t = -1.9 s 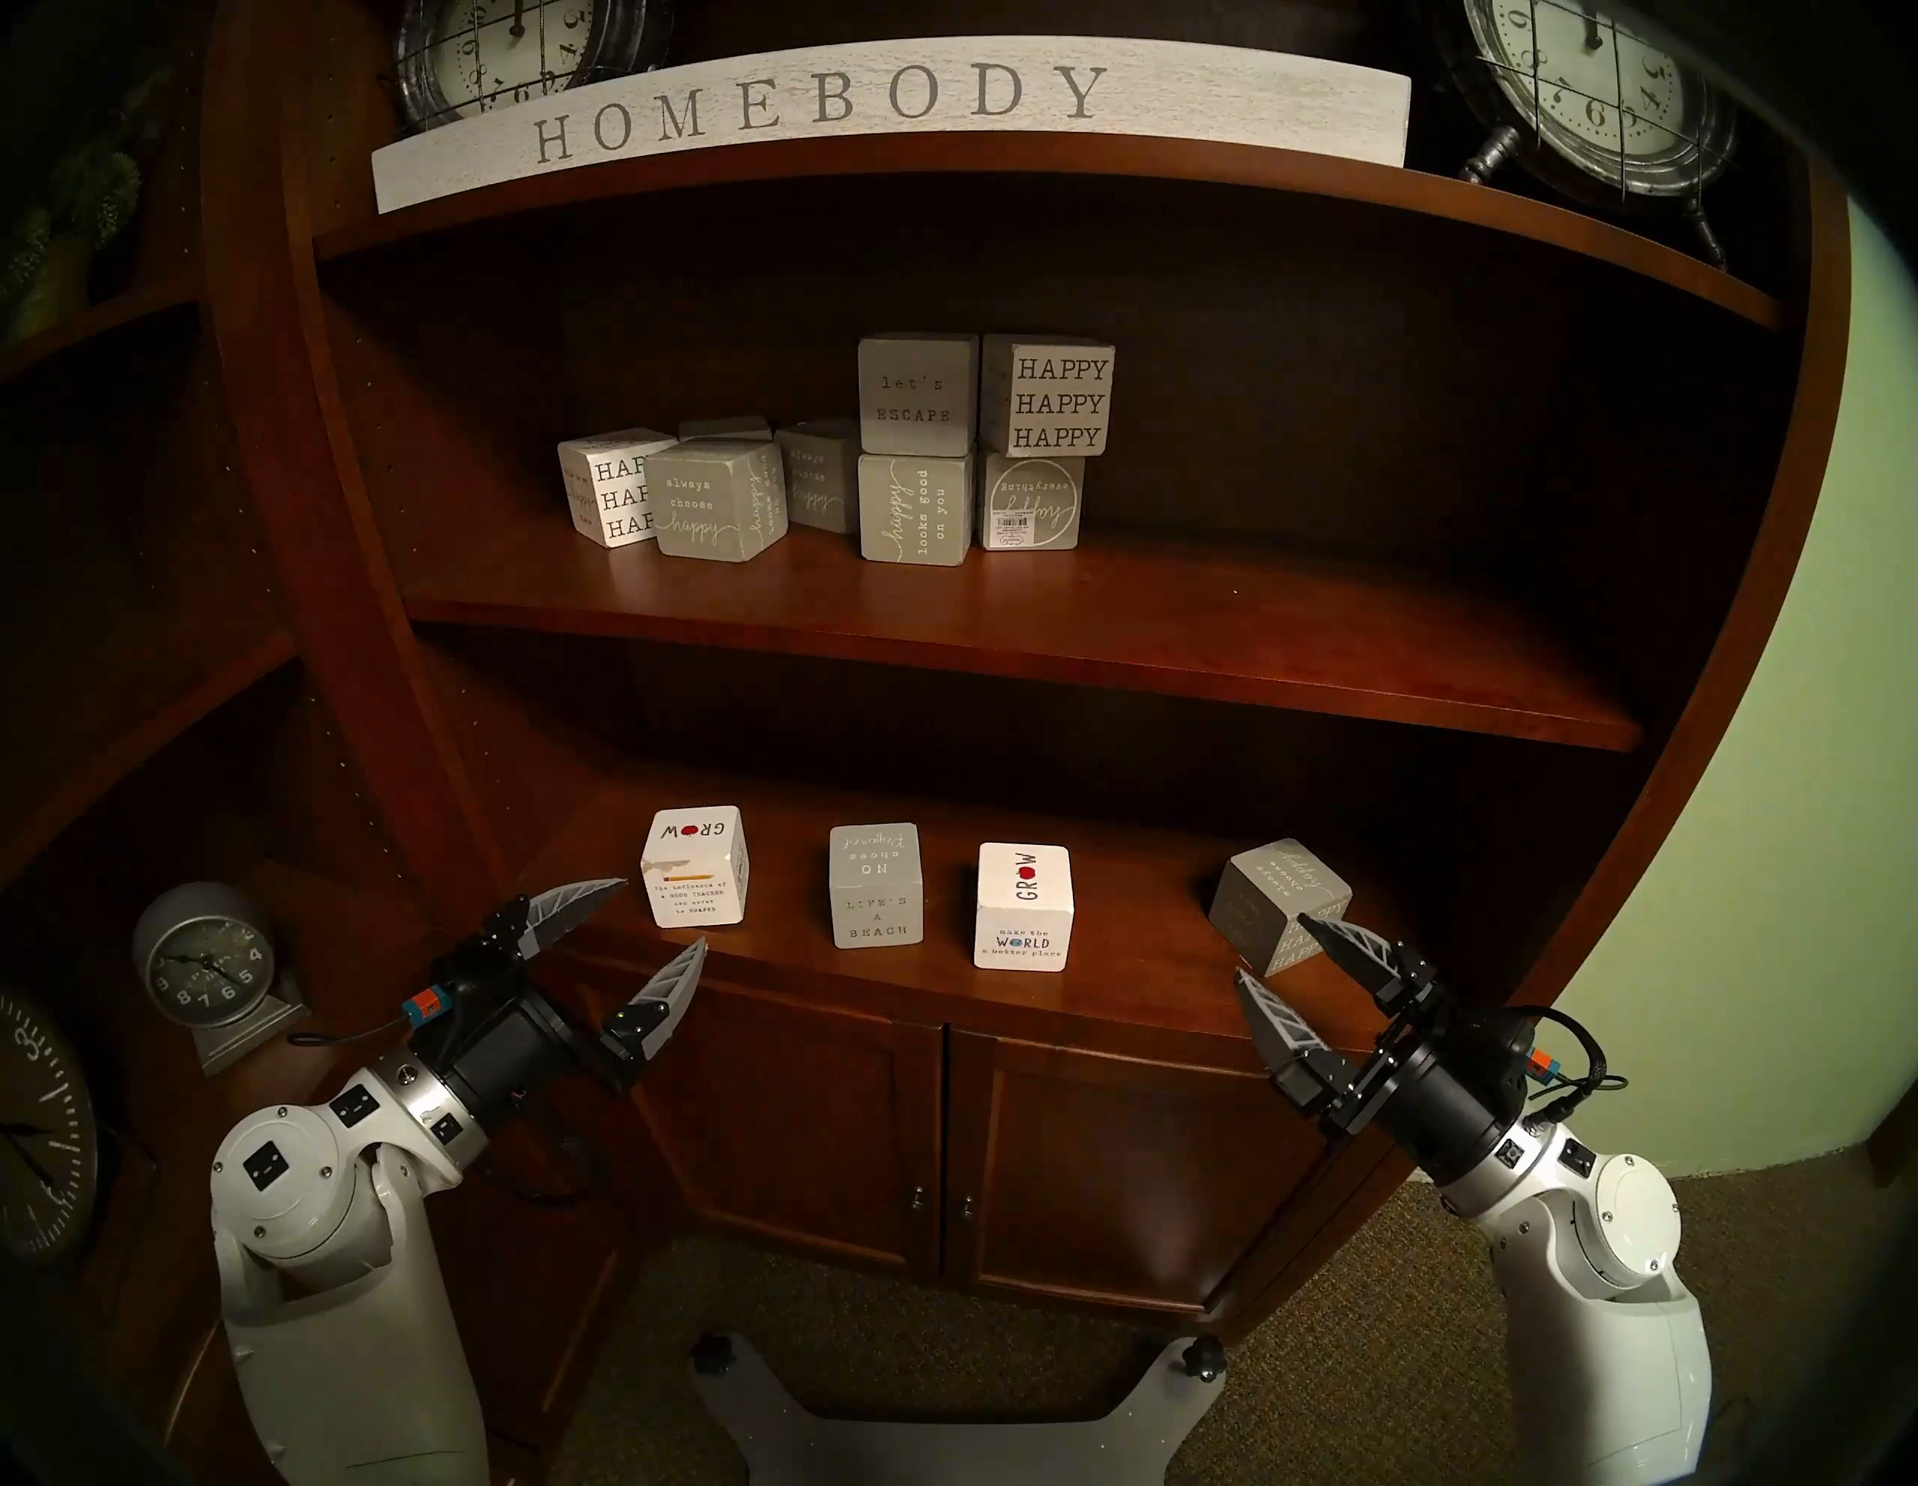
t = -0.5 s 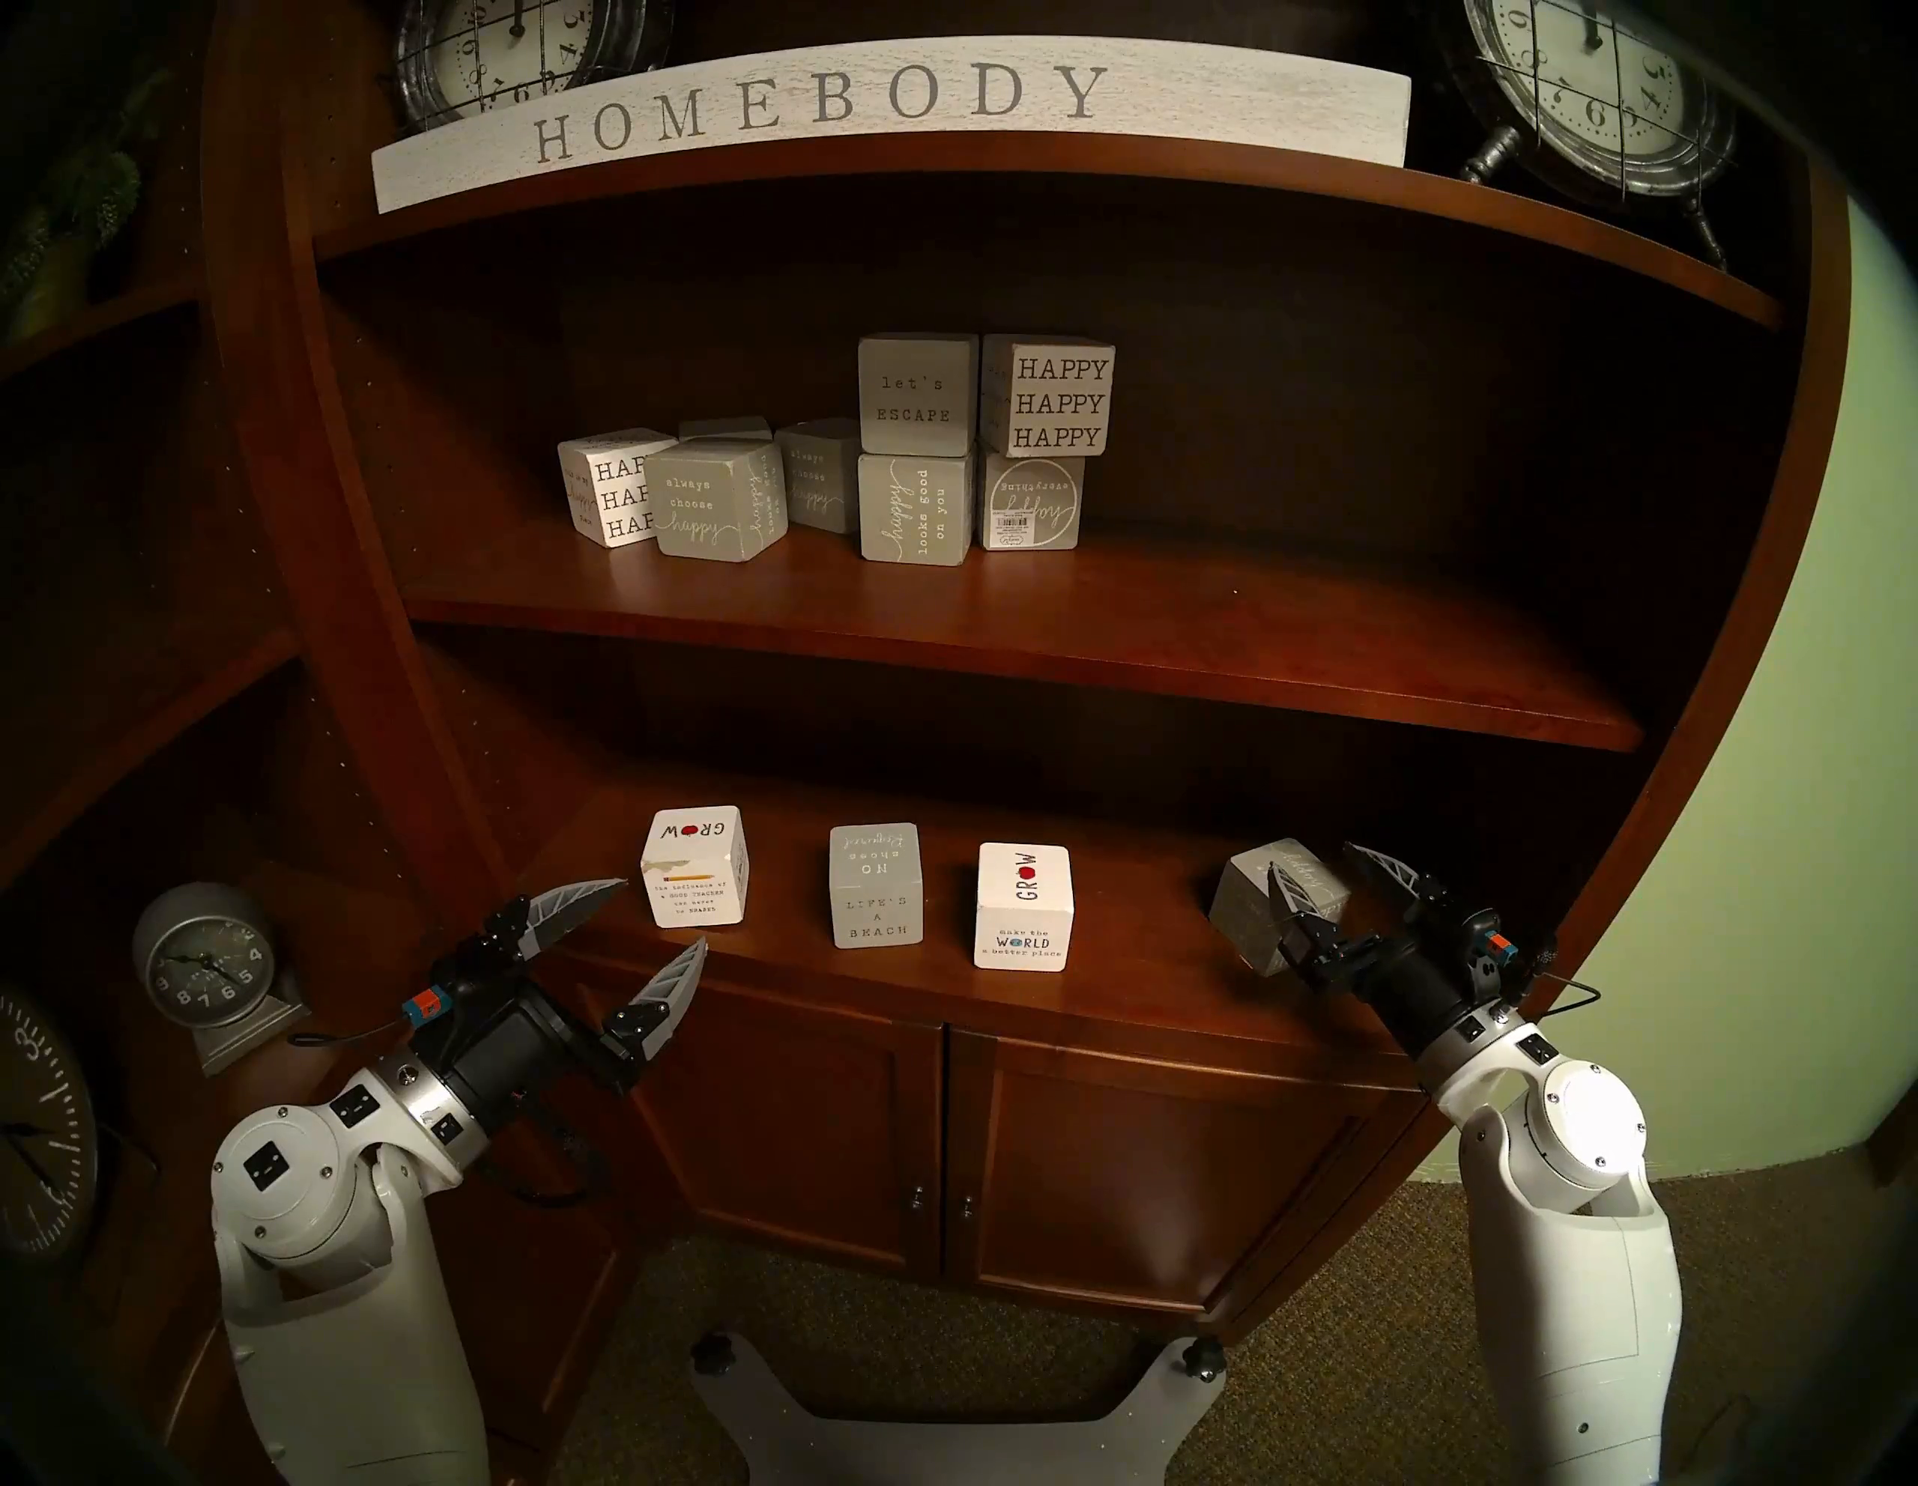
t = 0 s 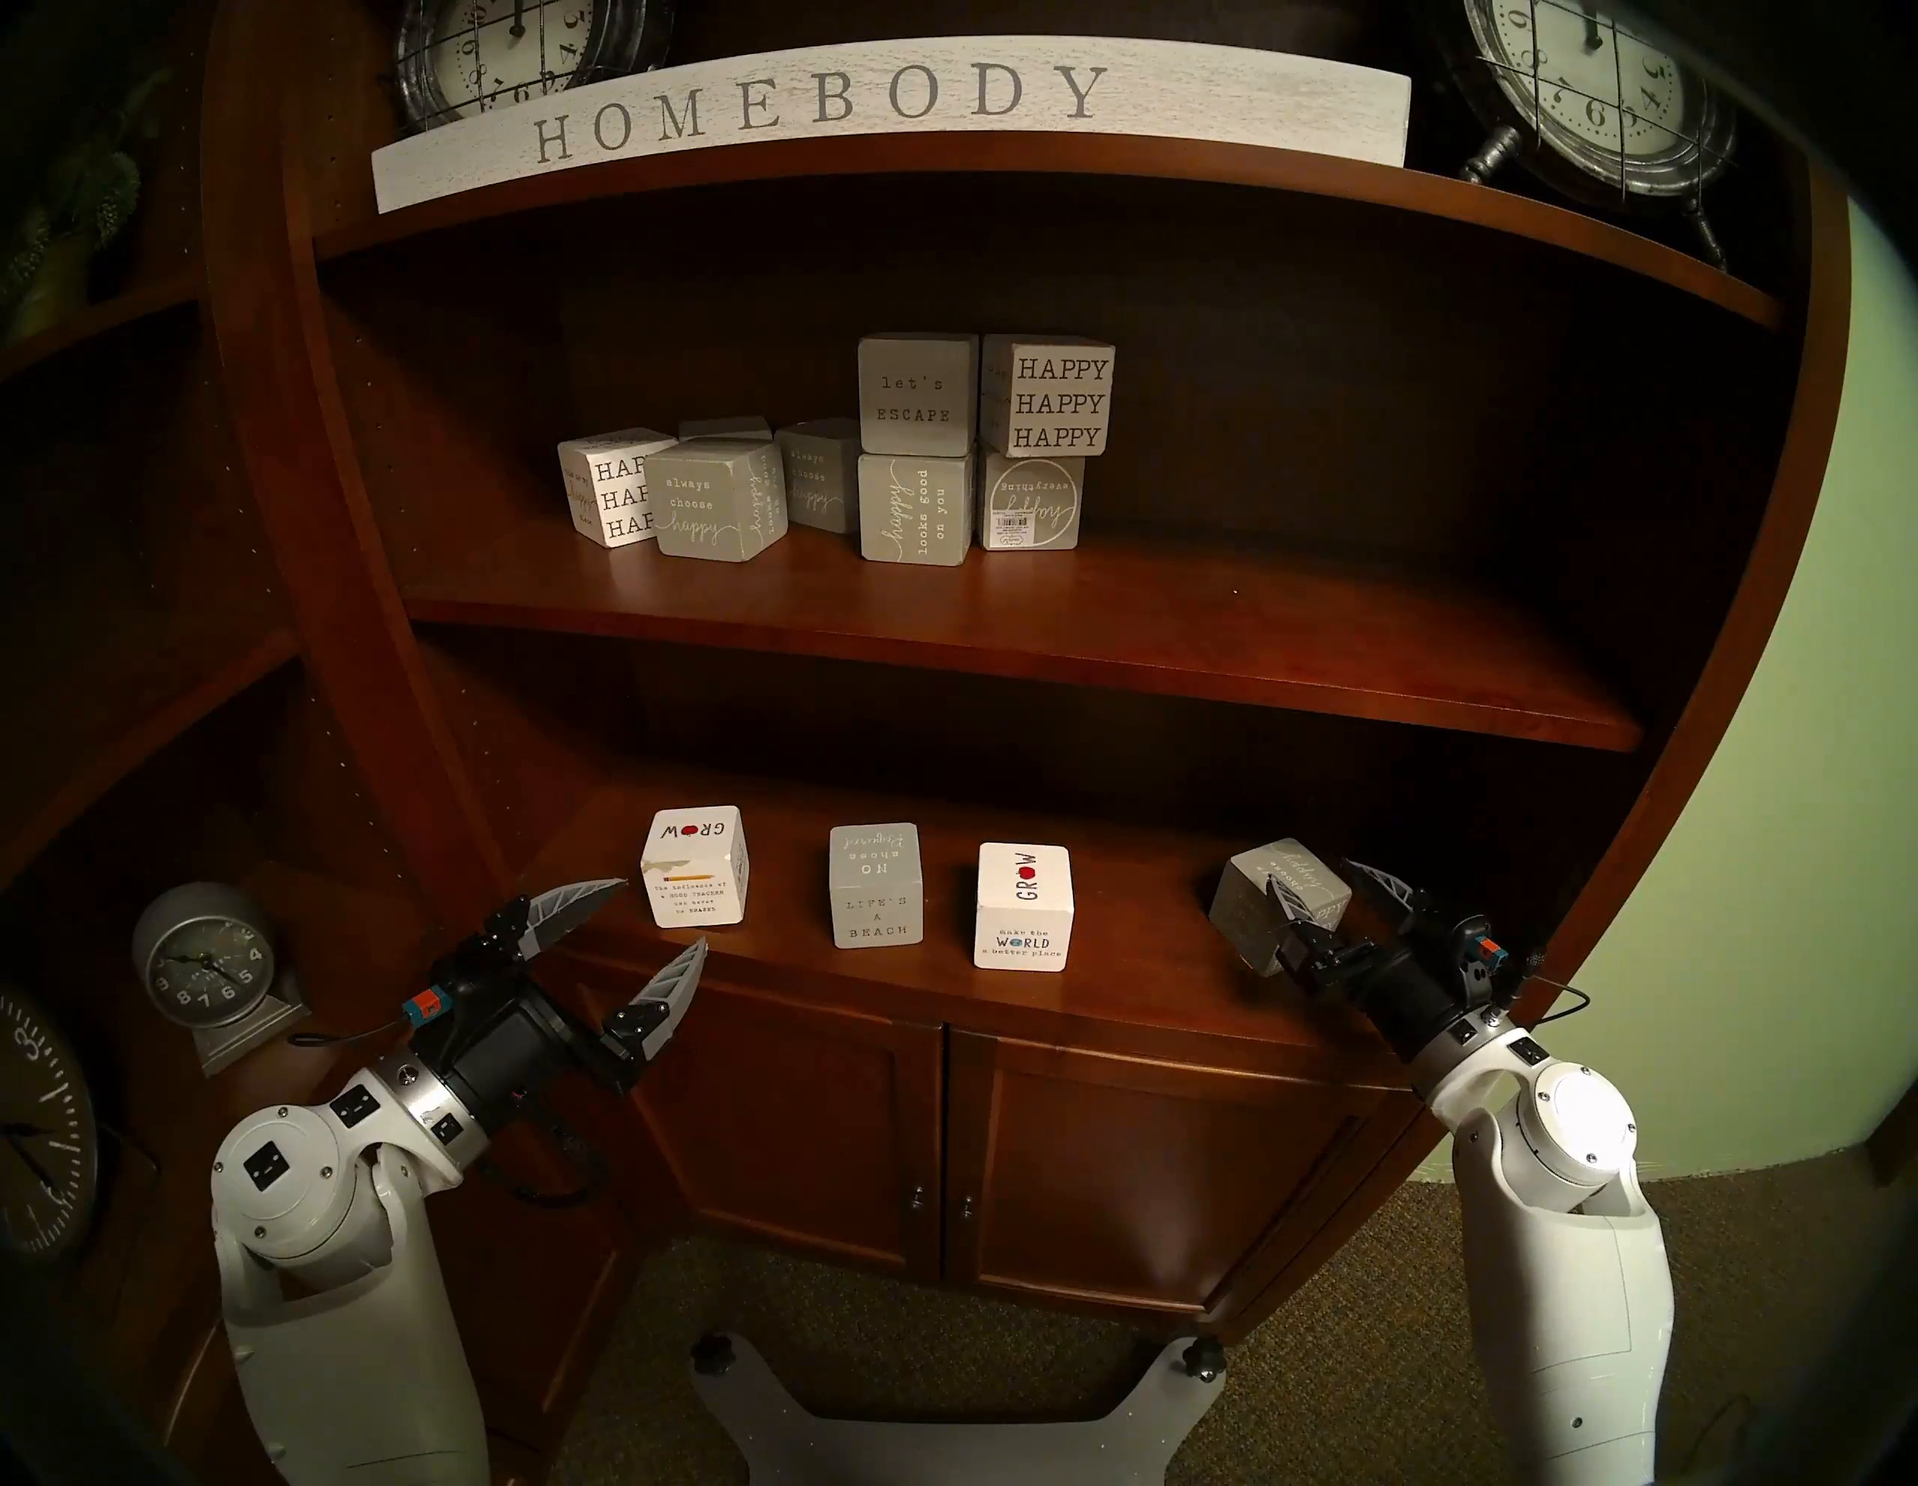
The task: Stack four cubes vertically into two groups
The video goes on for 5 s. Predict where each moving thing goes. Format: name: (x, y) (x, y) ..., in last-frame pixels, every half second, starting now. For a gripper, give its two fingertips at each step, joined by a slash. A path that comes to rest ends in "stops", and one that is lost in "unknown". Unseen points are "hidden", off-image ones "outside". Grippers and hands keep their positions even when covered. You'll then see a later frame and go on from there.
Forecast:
robot's right gripper: (1339, 859)/(1267, 875) (1326, 859)/(1256, 877) (1317, 863)/(1247, 881) (1318, 869)/(1245, 889) (1336, 871)/(1262, 887) (1325, 869)/(1253, 885) (1316, 863)/(1244, 879) (1312, 864)/(1237, 876) (1314, 869)/(1234, 877) (1310, 865)/(1230, 870) (1294, 883)/(1217, 889)

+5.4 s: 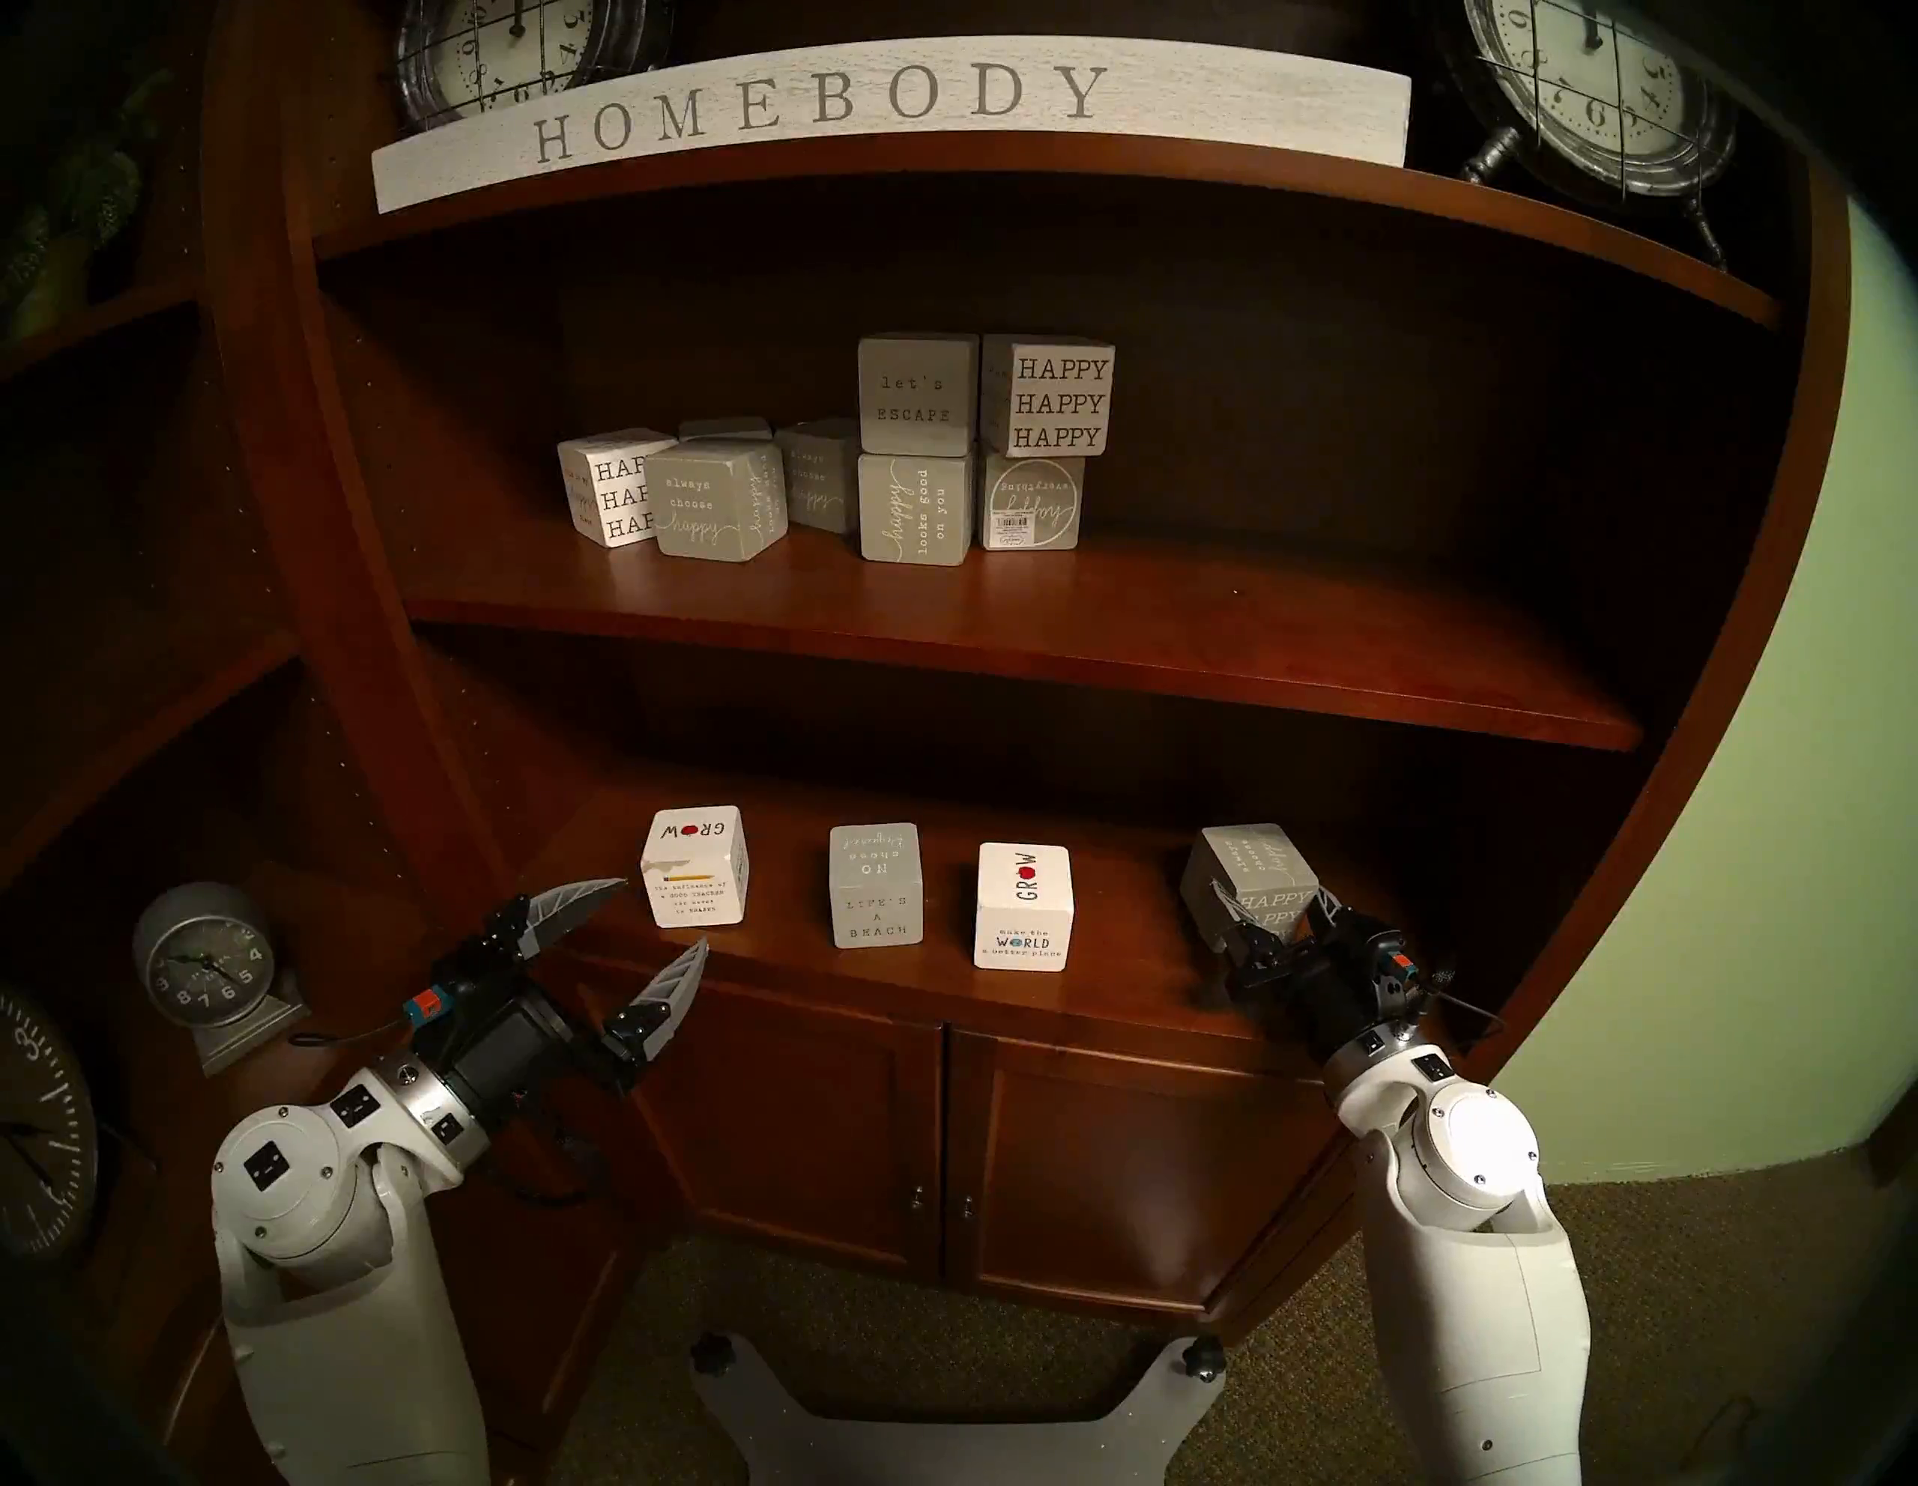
gray HAPPY cube: (1250, 890) (1180, 855) (1116, 828) (1076, 836) (1053, 844) (1045, 851) stops
robot's right gripper: (1276, 873)/(1223, 879) (1225, 807)/(1171, 818) (1148, 810)/(1092, 820) (1097, 815)/(1040, 829) (1085, 831)/(1029, 844) (1075, 830)/(1014, 844) (1080, 827)/(998, 847) (1081, 811)/(994, 833) (1075, 787)/(987, 810) (1076, 773)/(987, 797) (1070, 770)/(980, 796)

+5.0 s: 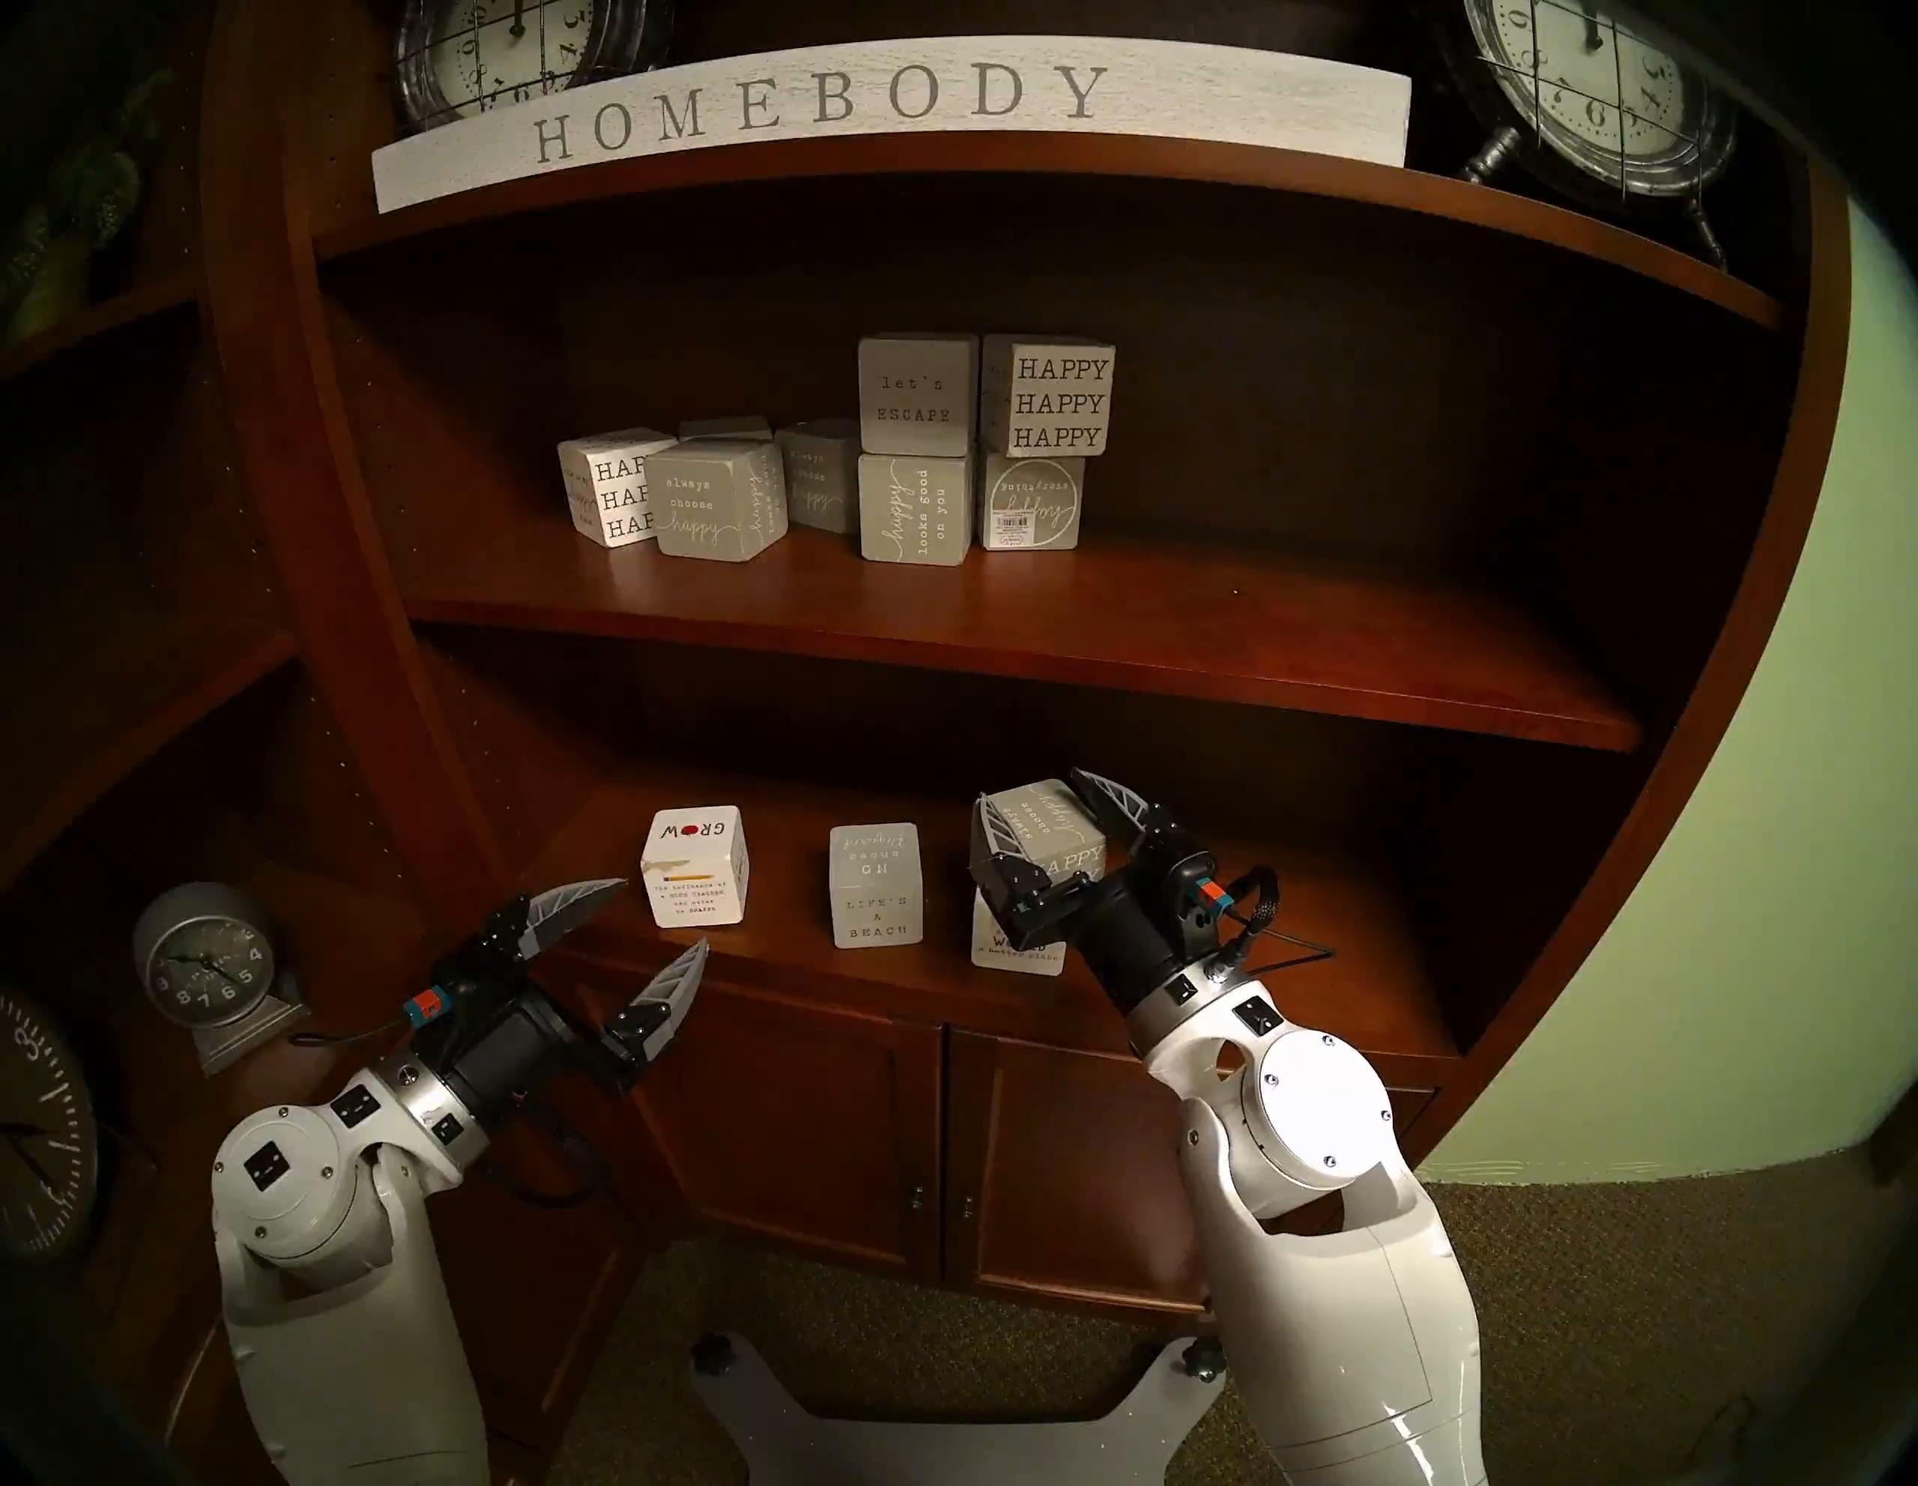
robot's left gripper: (626, 879)/(707, 934) (626, 879)/(707, 934) (626, 879)/(707, 934) (626, 879)/(707, 935) (626, 879)/(707, 935) (665, 868)/(743, 913) (694, 809)/(775, 848) (696, 780)/(782, 809) (667, 788)/(759, 803) (664, 803)/(757, 811) (648, 809)/(739, 812)
robot's right gripper: (1070, 770)/(980, 796) (1079, 782)/(988, 819) (1106, 831)/(1021, 903) (1171, 1009)/(1115, 1111) (1180, 1078)/(1148, 1200) (1180, 1067)/(1152, 1193) stops

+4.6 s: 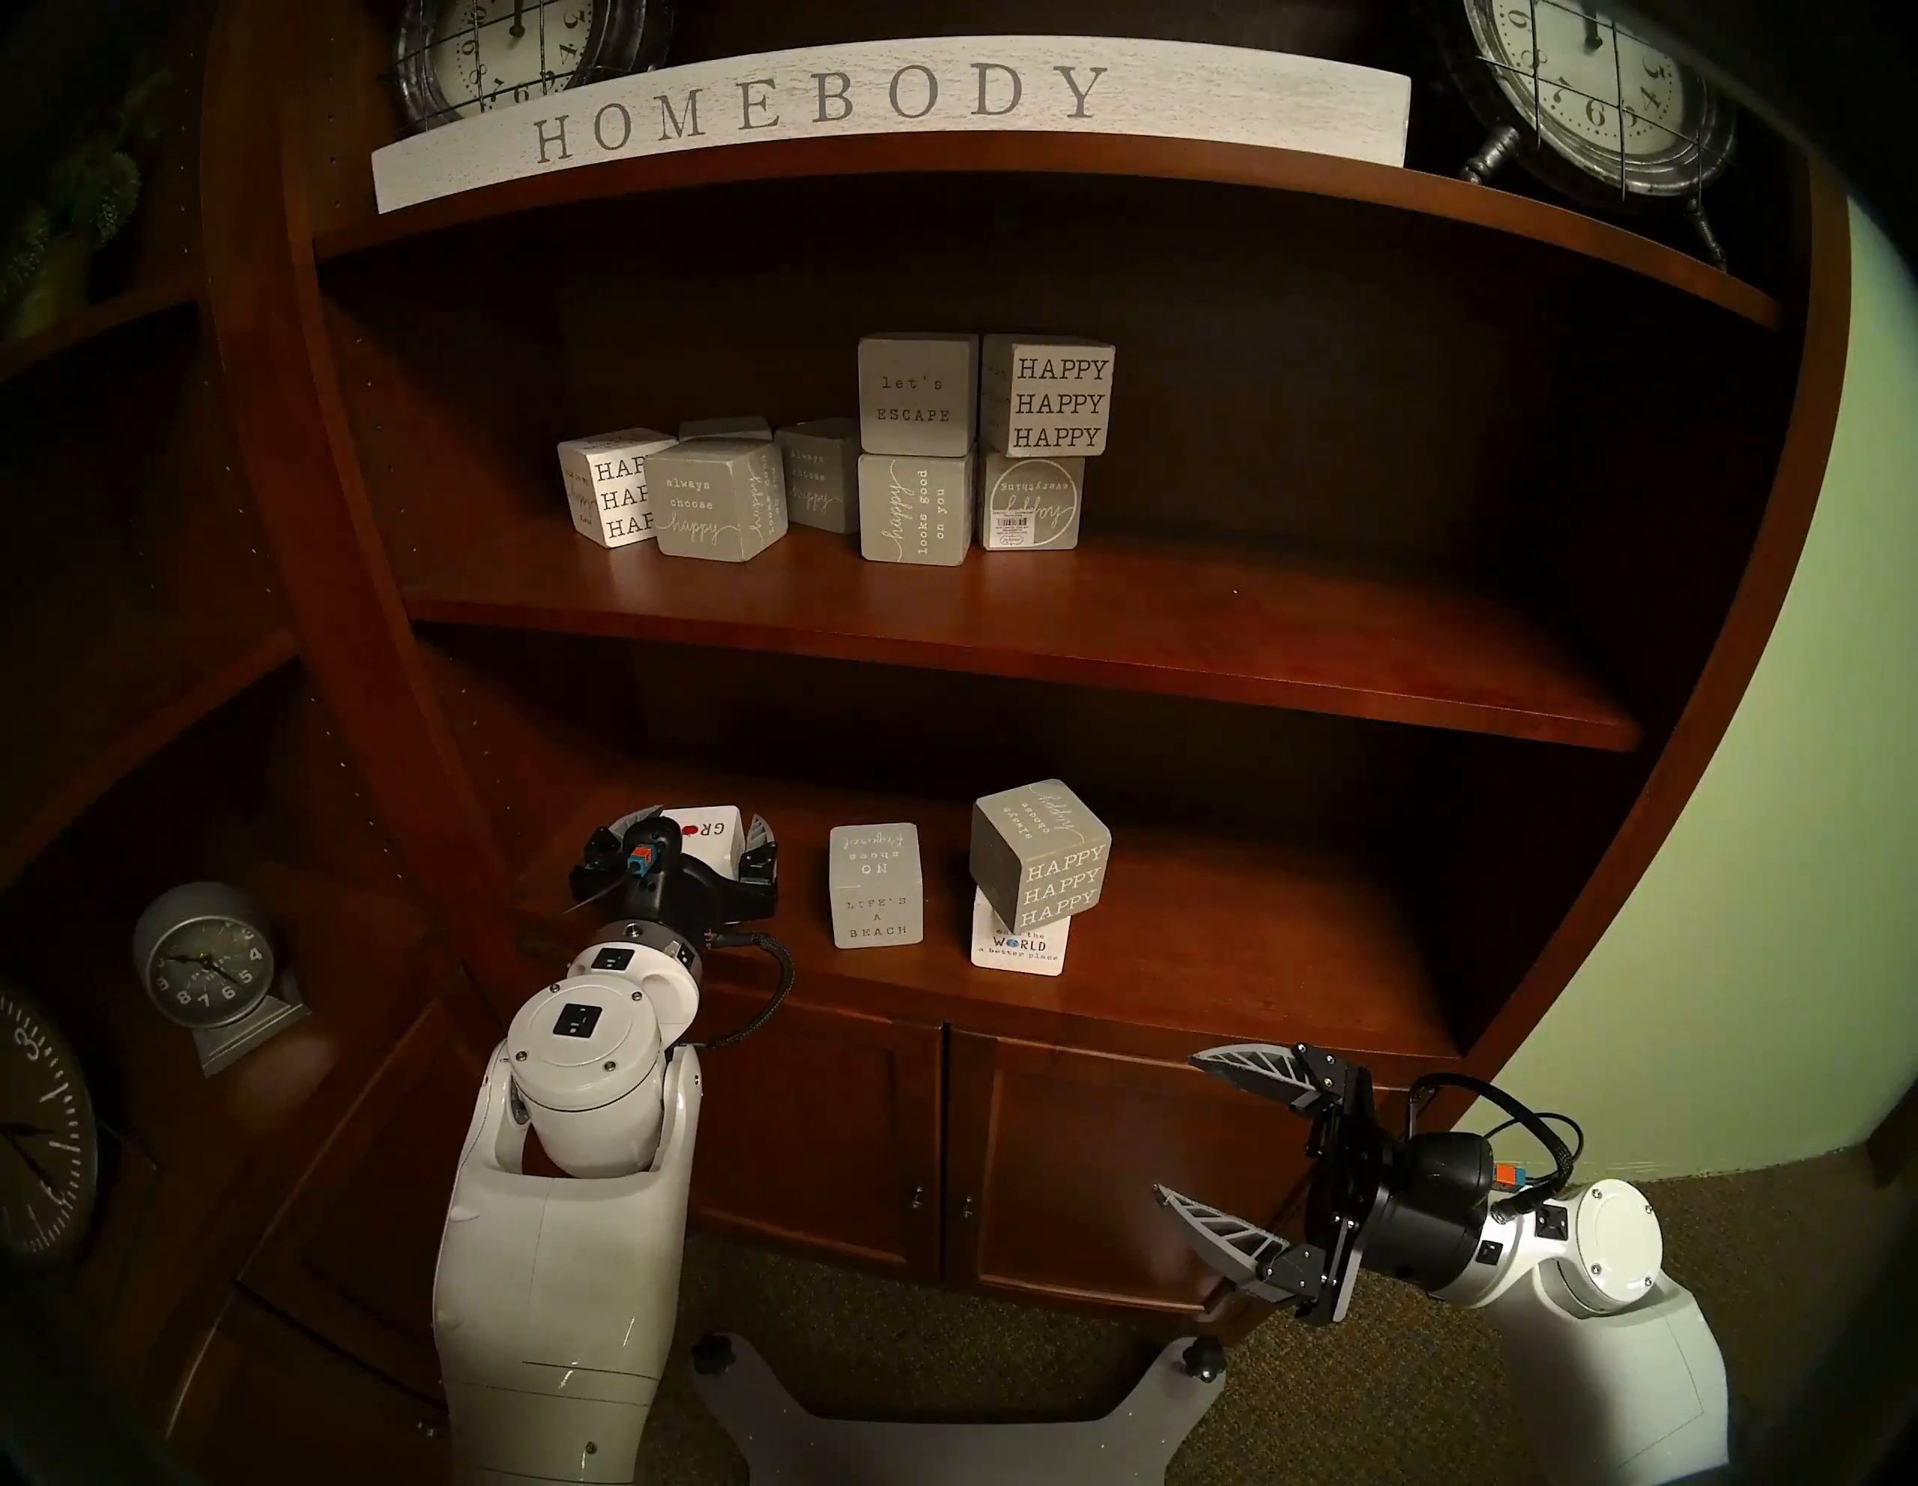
white GROW cube: (695, 866) (695, 866) (695, 866) (695, 866) (695, 865) (692, 857) (685, 833) (723, 816) (761, 800) (811, 787) (828, 792)
robot's left gripper: (661, 803)/(753, 811) (649, 810)/(740, 813) (650, 824)/(739, 824) (649, 831)/(737, 832) (655, 835)/(741, 837) (662, 834)/(729, 836) (649, 795)/(712, 803) (696, 770)/(763, 783) (730, 768)/(799, 783) (784, 751)/(855, 766) (796, 763)/(866, 772)

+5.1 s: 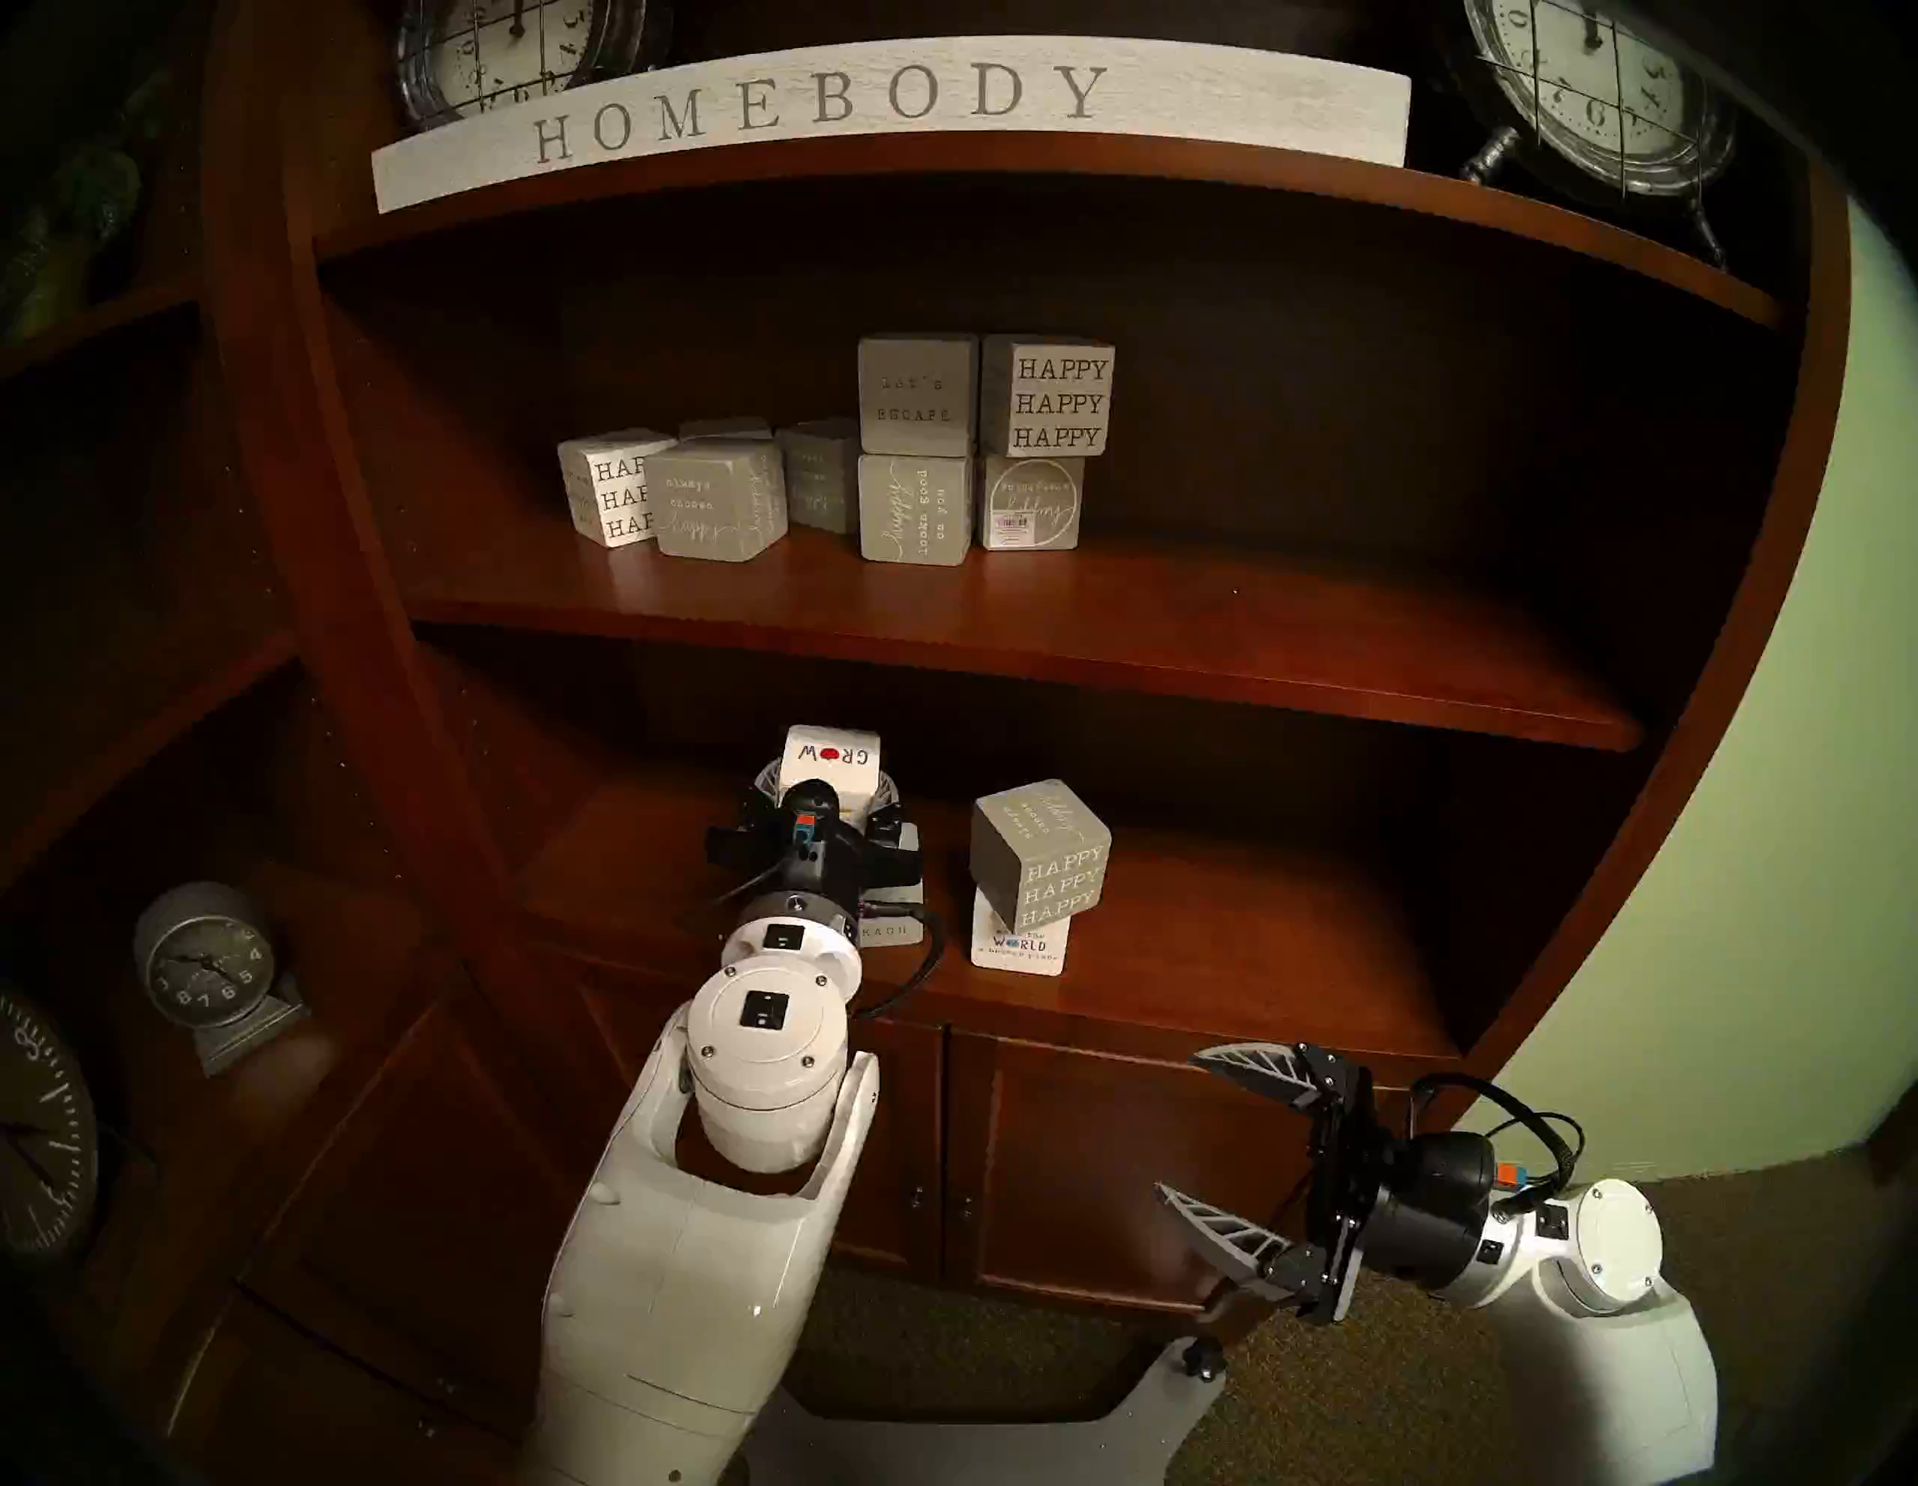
white GROW cube: (830, 794) (847, 792) (860, 797) (864, 808) (870, 815) stops
robot's left gripper: (800, 760)/(870, 768) (812, 753)/(884, 757) (828, 766)/(900, 769) (830, 778)/(903, 779) (841, 787)/(912, 788) (845, 789)/(916, 789) (838, 782)/(928, 782) (830, 764)/(929, 764) (794, 734)/(897, 737) (634, 750)/(743, 759) (588, 822)/(691, 847)

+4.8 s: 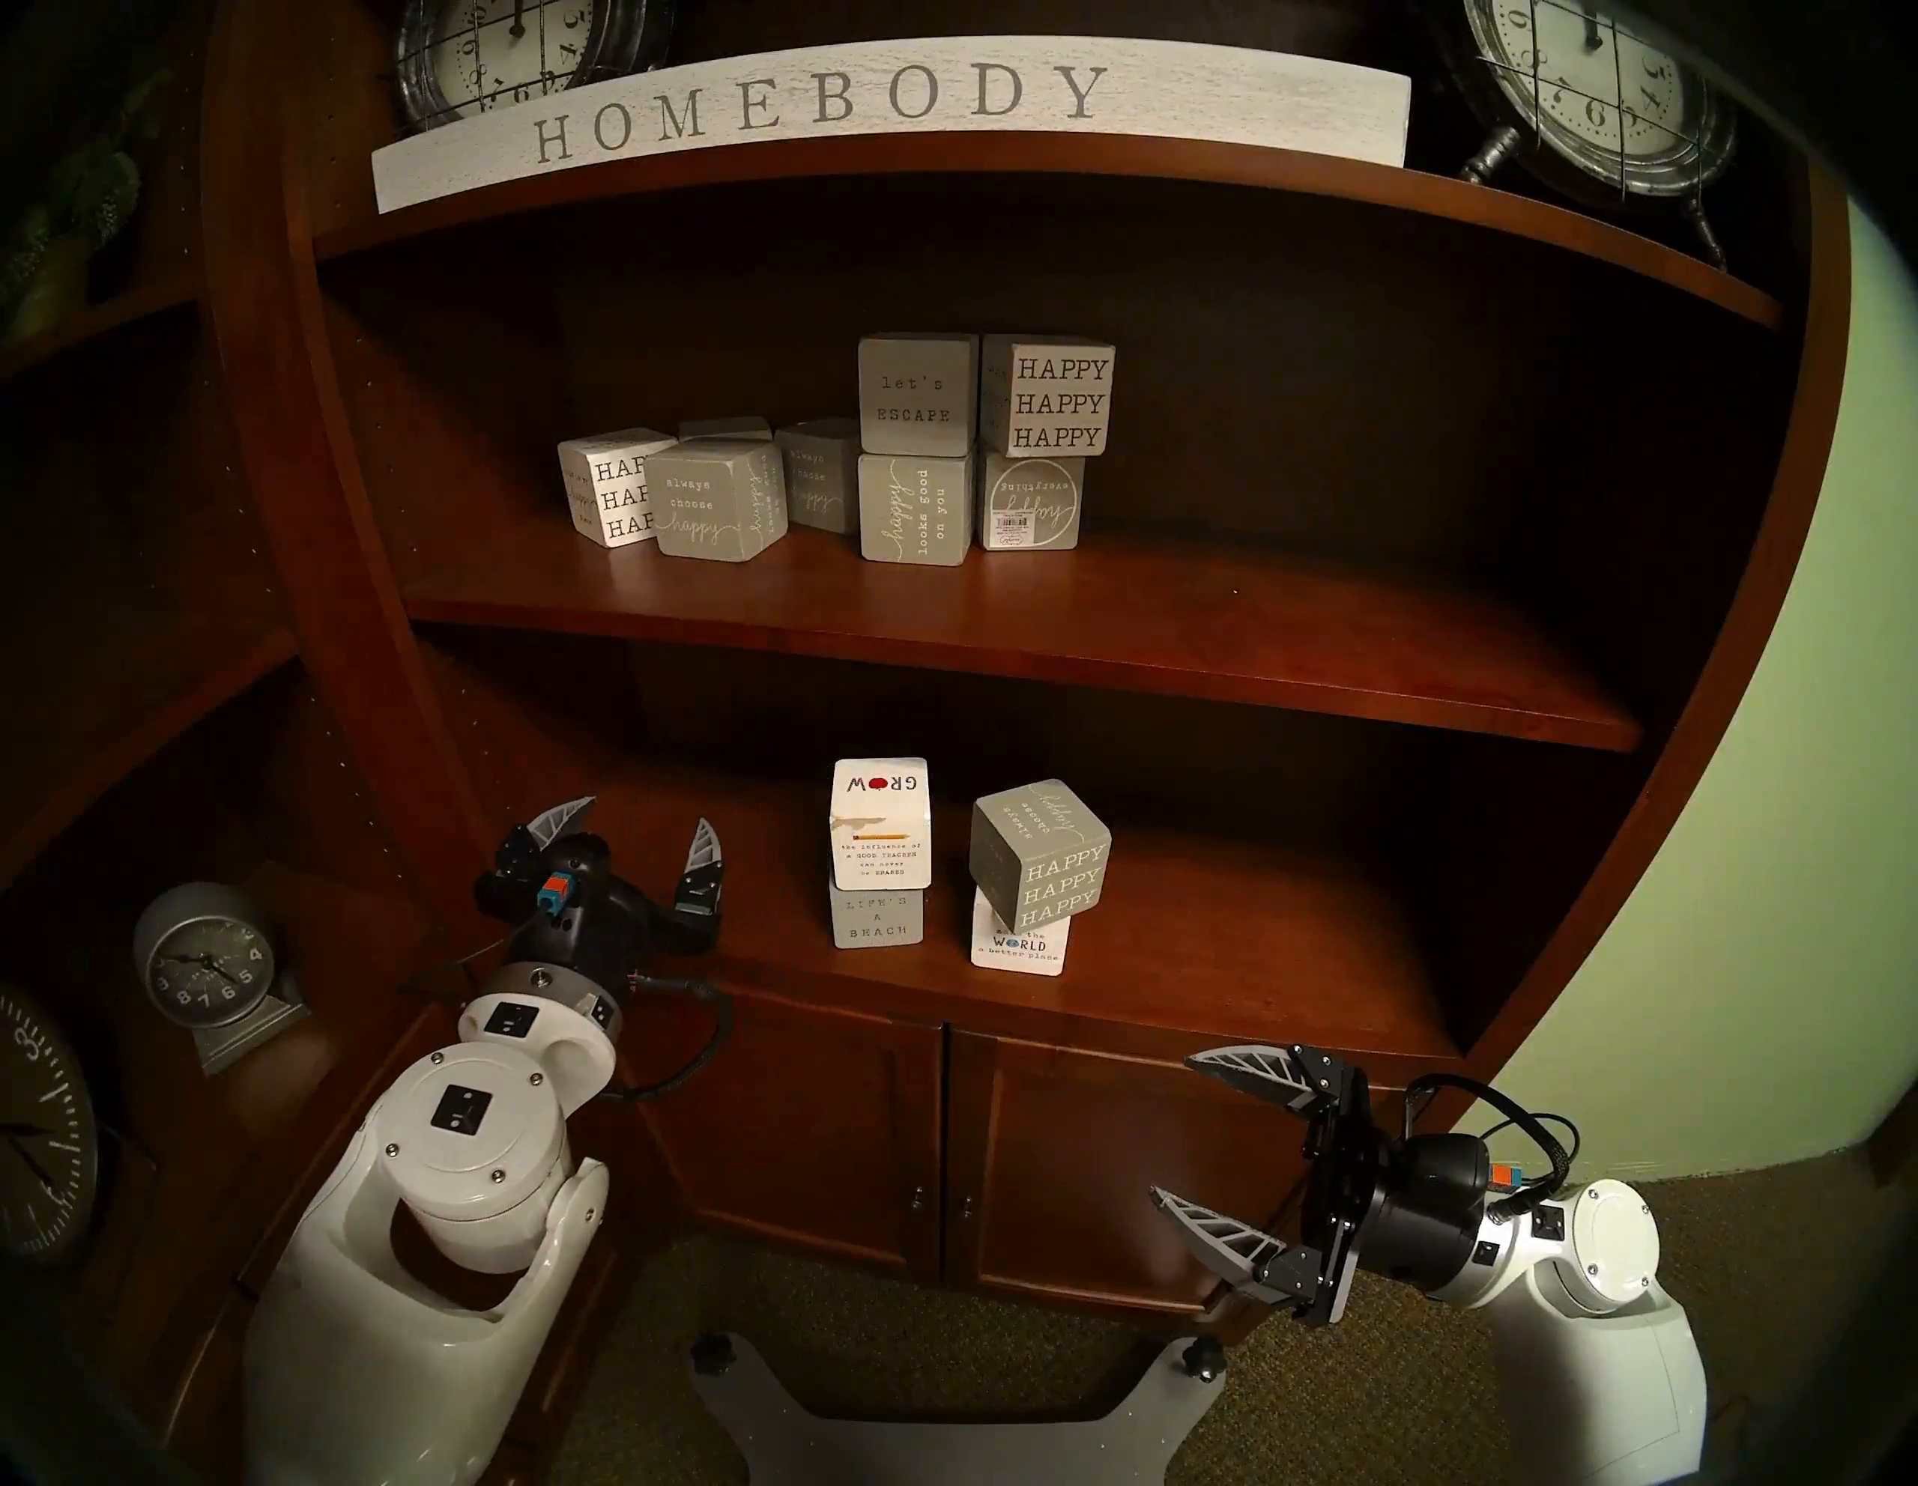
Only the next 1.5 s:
robot's left gripper: (597, 794)/(703, 813) (597, 871)/(694, 908) (603, 919)/(695, 974) (573, 959)/(662, 1032)
robot's right gripper: (1182, 1058)/(1153, 1184) (1137, 1078)/(1113, 1214) (1110, 1081)/(1089, 1225) (1106, 1080)/(1086, 1224)

